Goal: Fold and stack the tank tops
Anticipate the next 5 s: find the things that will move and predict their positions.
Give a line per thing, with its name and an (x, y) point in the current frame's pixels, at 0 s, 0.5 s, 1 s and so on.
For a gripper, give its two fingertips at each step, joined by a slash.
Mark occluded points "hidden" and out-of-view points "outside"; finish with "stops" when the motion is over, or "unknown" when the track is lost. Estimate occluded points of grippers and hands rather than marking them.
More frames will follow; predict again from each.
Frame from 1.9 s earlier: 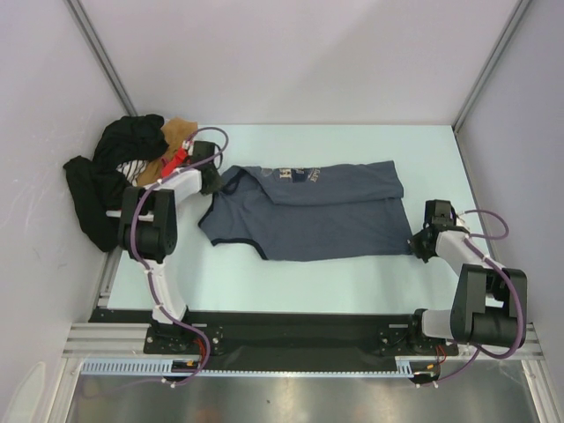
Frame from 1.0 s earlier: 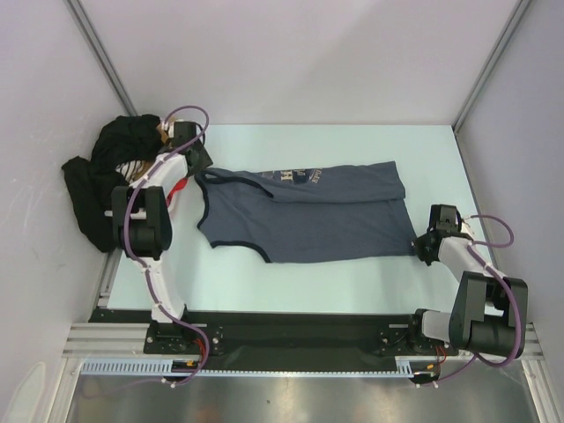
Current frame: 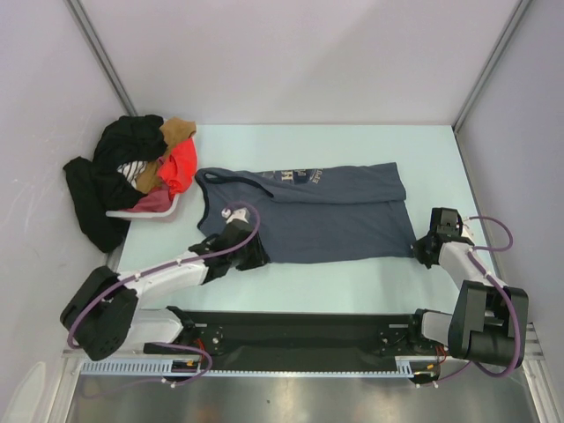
robot's left gripper: (258, 261)/(268, 258) (270, 258)/(274, 257) (274, 266)/(274, 266) (278, 252)/(278, 252) (274, 236)/(274, 236) (268, 225)/(268, 225) (269, 218)/(269, 218) (267, 216)/(267, 216) (245, 206)/(264, 200) (220, 223)/(246, 215) (209, 250)/(234, 240)
robot's right gripper: (416, 254)/(416, 254) (415, 254)/(415, 254) (418, 258)/(418, 258) (422, 247)/(422, 247) (423, 227)/(423, 227) (415, 215)/(415, 215) (411, 205)/(411, 205) (408, 201)/(410, 203) (411, 191)/(422, 204) (400, 168)/(411, 180) (388, 171)/(400, 181)

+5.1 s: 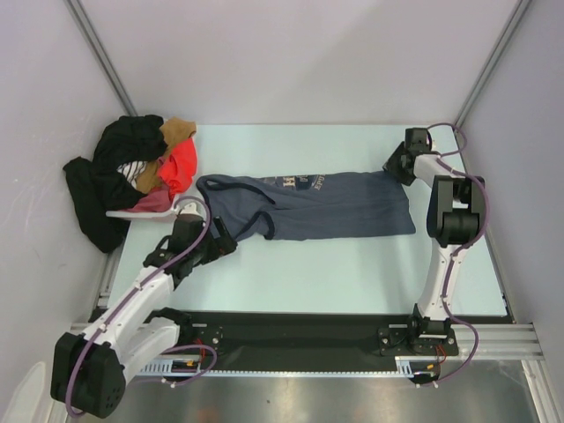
blue-gray printed tank top: (305, 206) (305, 206) (305, 206) (305, 206) (305, 206) (306, 206) (312, 208) (318, 210) (329, 213) (332, 214) (330, 207)
robot's left gripper: (209, 254)/(234, 243) (211, 259)/(228, 252) (205, 242)/(205, 242) (195, 246)/(217, 238) (210, 245)/(210, 245) (192, 237)/(192, 237) (185, 234)/(199, 228) (185, 235)/(207, 225) (223, 233)/(238, 224) (242, 203)/(255, 192) (255, 168)/(267, 158)
robot's right gripper: (388, 171)/(400, 180) (393, 174)/(401, 180) (401, 178)/(401, 178) (401, 178)/(401, 178) (401, 178)/(401, 178) (401, 178)/(401, 178) (402, 180)/(402, 180) (420, 197)/(420, 197) (433, 214)/(433, 214) (431, 226)/(431, 226) (402, 234)/(402, 234)

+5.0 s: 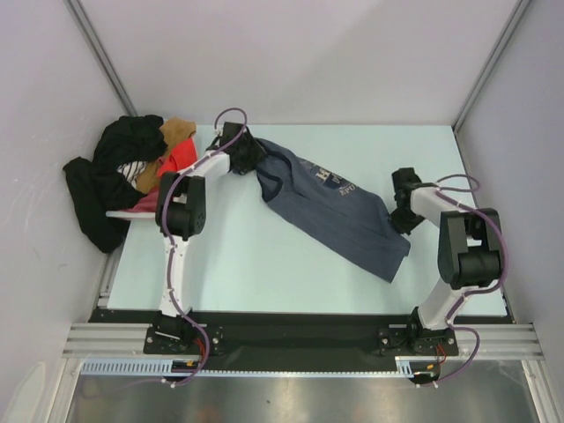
blue-gray printed tank top: (330, 206) (301, 214) (282, 223) (282, 223) (282, 223) (282, 223) (281, 218) (282, 208) (281, 208) (282, 209) (285, 212)
robot's left gripper: (256, 167)/(267, 157) (266, 156)/(277, 145) (264, 157)/(281, 146) (235, 155)/(258, 145) (235, 218)/(257, 209) (248, 205)/(261, 200) (260, 185)/(260, 185) (243, 179)/(258, 172) (234, 209)/(253, 201) (238, 246)/(256, 242) (233, 257)/(252, 252)
robot's right gripper: (399, 235)/(399, 235) (304, 278)/(304, 278) (327, 302)/(340, 307) (344, 233)/(353, 237) (327, 192)/(345, 199) (318, 187)/(328, 190) (320, 181)/(320, 181) (324, 166)/(334, 171) (309, 230)/(320, 230) (309, 275)/(318, 273) (308, 275)/(309, 275)

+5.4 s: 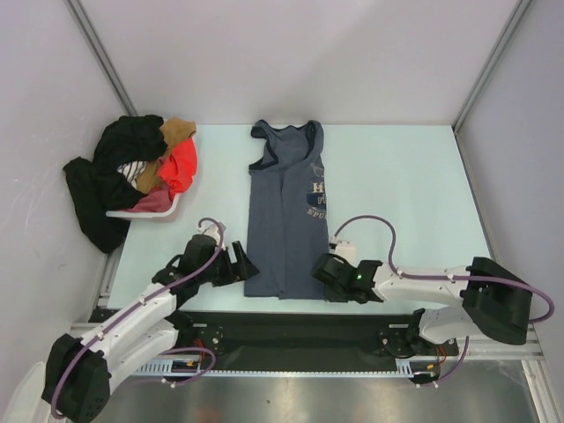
blue-gray printed tank top: (287, 214) (289, 216) (290, 216) (289, 211) (290, 193) (290, 188) (290, 183) (290, 182) (290, 182) (291, 184) (299, 199)
robot's left gripper: (237, 276)/(257, 271) (245, 292)/(261, 289) (253, 298)/(253, 298) (257, 284)/(257, 284) (259, 243)/(259, 243) (257, 202)/(257, 202) (257, 188)/(257, 188) (240, 184)/(261, 175) (243, 229)/(265, 223) (253, 232)/(264, 230) (263, 246)/(263, 246)
robot's right gripper: (329, 294)/(329, 294) (333, 297)/(333, 297) (335, 297)/(335, 297) (332, 271)/(332, 271) (329, 230)/(329, 230) (327, 191)/(327, 191) (323, 178)/(324, 178) (324, 173)/(337, 177) (325, 216)/(338, 219) (324, 223)/(332, 225) (335, 240)/(335, 240)

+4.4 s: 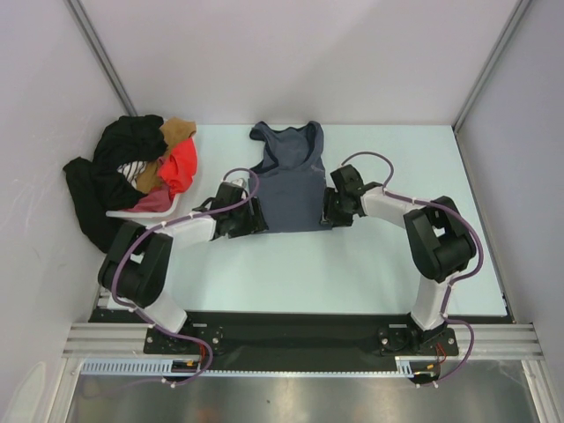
blue-gray printed tank top: (290, 182) (297, 197) (303, 216) (305, 229) (306, 219) (306, 213) (306, 207) (308, 201) stops
robot's left gripper: (249, 232)/(267, 228) (259, 238)/(259, 238) (268, 273)/(268, 273) (268, 290)/(268, 290) (263, 245)/(263, 245) (263, 217)/(263, 217) (265, 189)/(265, 189) (270, 173)/(270, 173) (251, 174)/(272, 164) (287, 170)/(303, 165) (280, 187)/(291, 179)
robot's right gripper: (322, 223)/(333, 225) (331, 232)/(331, 232) (346, 267)/(346, 267) (351, 285)/(351, 285) (346, 238)/(346, 238) (348, 207)/(348, 207) (344, 178)/(344, 178) (344, 173)/(344, 173) (339, 164)/(353, 173) (334, 174)/(334, 174) (330, 177)/(330, 177)

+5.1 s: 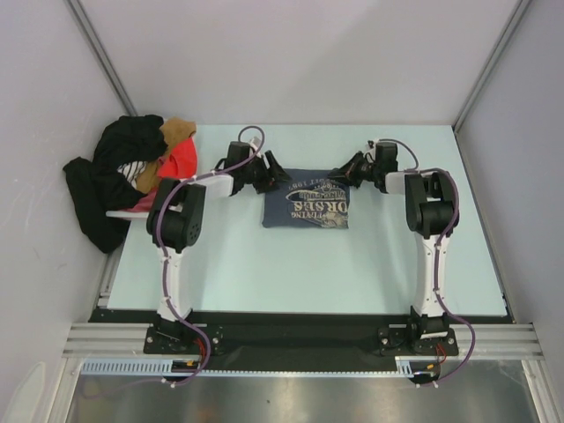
blue-gray printed tank top: (306, 198) (306, 198) (307, 199) (306, 199) (306, 199) (306, 199) (357, 192) (424, 198) (427, 199) stops
robot's left gripper: (278, 187)/(290, 179) (283, 202)/(298, 197) (282, 225)/(296, 219) (250, 215)/(273, 209) (226, 226)/(251, 218) (222, 227)/(248, 221) (224, 228)/(249, 222) (226, 231)/(252, 226) (214, 229)/(241, 221) (154, 188)/(175, 165) (142, 173)/(160, 148)
robot's right gripper: (330, 176)/(330, 176) (314, 199)/(314, 199) (322, 220)/(322, 220) (335, 204)/(345, 210) (343, 191)/(359, 196) (343, 194)/(344, 194) (388, 190)/(388, 190) (447, 228)/(447, 228) (462, 226)/(462, 245) (419, 193)/(430, 208) (376, 203)/(390, 212)

